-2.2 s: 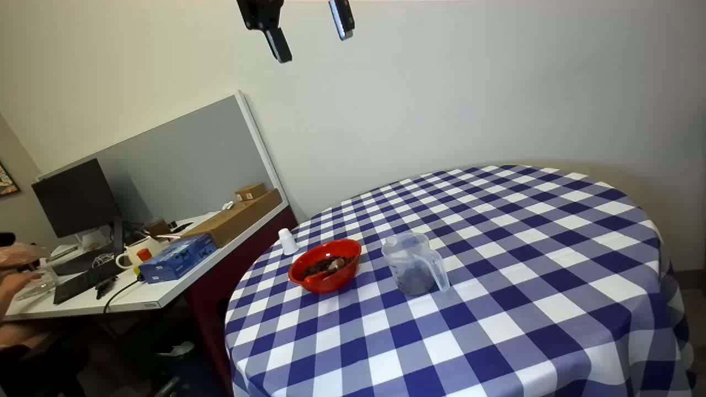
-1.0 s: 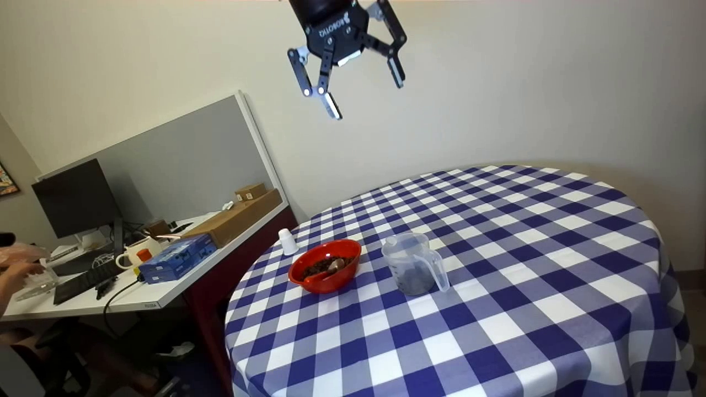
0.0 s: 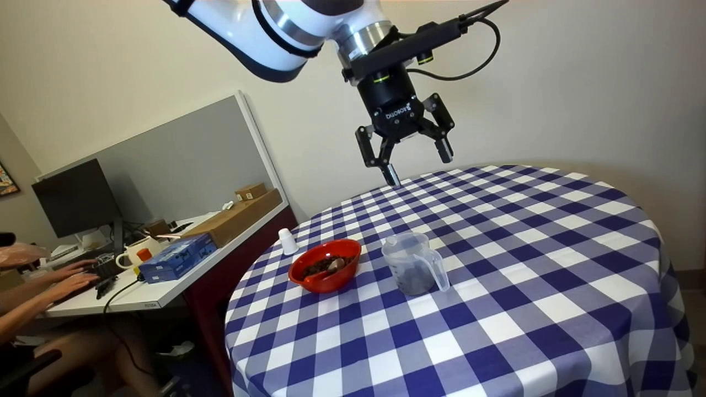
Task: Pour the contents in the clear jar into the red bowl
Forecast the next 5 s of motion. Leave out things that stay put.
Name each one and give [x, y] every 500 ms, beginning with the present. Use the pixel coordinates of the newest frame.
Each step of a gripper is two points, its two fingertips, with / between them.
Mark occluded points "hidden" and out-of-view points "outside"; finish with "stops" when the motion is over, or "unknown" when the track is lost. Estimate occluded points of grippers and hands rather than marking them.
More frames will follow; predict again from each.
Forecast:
gripper: [448, 164]/[401, 188] [461, 184]/[414, 209] [454, 206]/[405, 230] [445, 223]/[399, 249] [442, 232]/[400, 259] [441, 241]/[405, 264] [433, 253]/[420, 261] [434, 253]/[421, 261] [443, 241]/[407, 264] [446, 243]/[408, 268] [440, 254]/[425, 264]

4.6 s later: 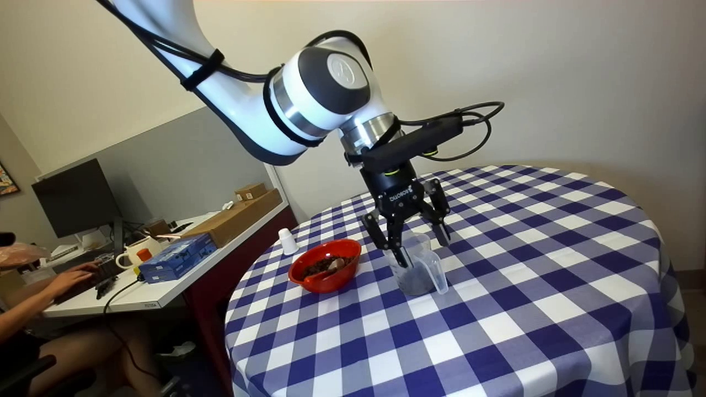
clear plastic jar: [414, 265] [418, 263] [419, 249] [409, 219] [385, 198] [361, 187] [343, 187] [333, 185] [318, 176] [304, 171] [309, 171]
dark brown beans: [416, 280] [418, 278] [420, 265] [412, 236] [394, 214] [372, 202] [356, 200] [350, 195] [337, 185] [323, 180] [327, 180]
gripper: [445, 246]/[411, 269] [439, 254]/[427, 263] [440, 240]/[429, 248] [429, 203]/[420, 212] [400, 176]/[395, 185] [367, 161]/[367, 170] [344, 168]/[346, 176] [332, 163]/[337, 170] [315, 152]/[322, 158] [286, 151]/[294, 155] [294, 153]/[302, 156]

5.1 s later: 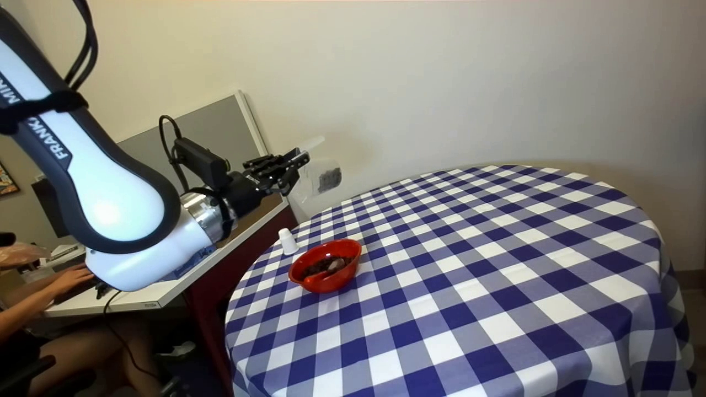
clear plastic jar: [311, 171] [320, 170] [329, 170] [343, 169] [342, 170] [332, 173] [326, 173] [320, 173] [316, 170] [313, 166] [309, 161]
dark brown beans: [329, 180] [338, 177] [346, 175] [358, 177] [356, 178] [346, 180] [339, 179] [333, 177] [329, 175] [325, 173] [321, 170]
gripper: [297, 153]/[305, 156] [302, 153]/[310, 156] [310, 152]/[319, 154] [324, 153]/[334, 156] [323, 154]/[333, 158] [314, 157]/[324, 160] [307, 159]/[318, 162] [305, 156]/[316, 160] [303, 154]/[314, 157] [299, 150]/[310, 153] [293, 143]/[305, 145]

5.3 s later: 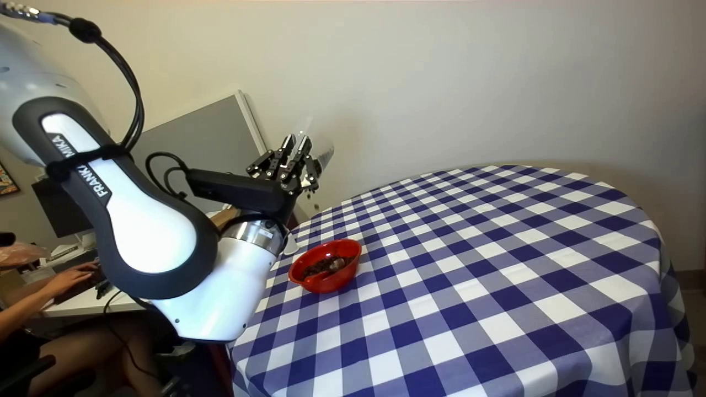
clear plastic jar: [307, 159] [307, 154] [305, 153] [303, 152] [300, 152] [298, 150] [296, 145] [307, 152] [340, 168] [368, 168] [390, 172]
dark brown beans: [319, 169] [317, 174] [320, 205] [323, 242] [326, 264] stops
gripper: [292, 140]/[304, 142] [292, 136]/[304, 137] [292, 135]/[305, 137] [289, 135]/[302, 137] [284, 135]/[297, 136] [282, 133]/[294, 134] [279, 129]/[292, 130] [294, 137]/[306, 139] [329, 154]/[340, 159] [362, 150]/[371, 158] [387, 155]/[391, 166]

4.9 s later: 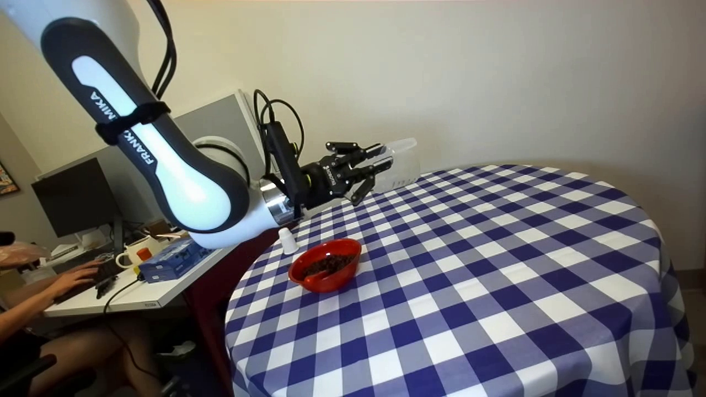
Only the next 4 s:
clear plastic jar: [387, 168] [394, 176] [394, 171] [392, 177] [411, 198] [421, 227] [425, 246] stops
gripper: [383, 151]/[389, 161] [391, 160]/[391, 173] [397, 149]/[391, 161] [399, 163]/[388, 173] [415, 193]/[402, 199] [430, 227]/[415, 232] [431, 247]/[416, 251] [439, 241]/[409, 249] [423, 189]/[377, 203]

